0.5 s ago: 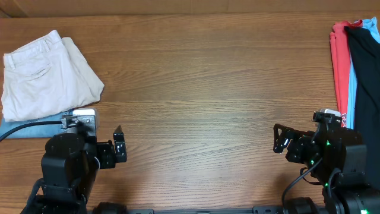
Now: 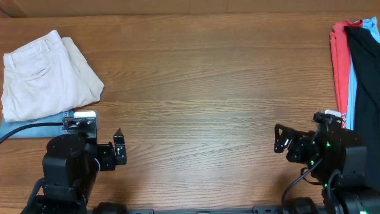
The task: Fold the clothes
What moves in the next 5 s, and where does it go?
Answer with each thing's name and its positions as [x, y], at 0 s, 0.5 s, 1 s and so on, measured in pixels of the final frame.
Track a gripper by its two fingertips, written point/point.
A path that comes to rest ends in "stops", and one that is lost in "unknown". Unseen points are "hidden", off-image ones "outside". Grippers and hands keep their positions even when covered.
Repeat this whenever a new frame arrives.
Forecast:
robot's left gripper: [81, 133]/[120, 131] [81, 133]/[120, 131] [81, 133]/[120, 131] [81, 133]/[120, 131] [81, 133]/[120, 131] [81, 133]/[120, 131] [77, 143]/[117, 141] [100, 140]/[133, 139] [104, 125]/[136, 126] [108, 125]/[140, 127] [108, 125]/[140, 127]
robot's right gripper: [275, 126]/[307, 131] [271, 128]/[303, 125] [264, 122]/[295, 117] stops

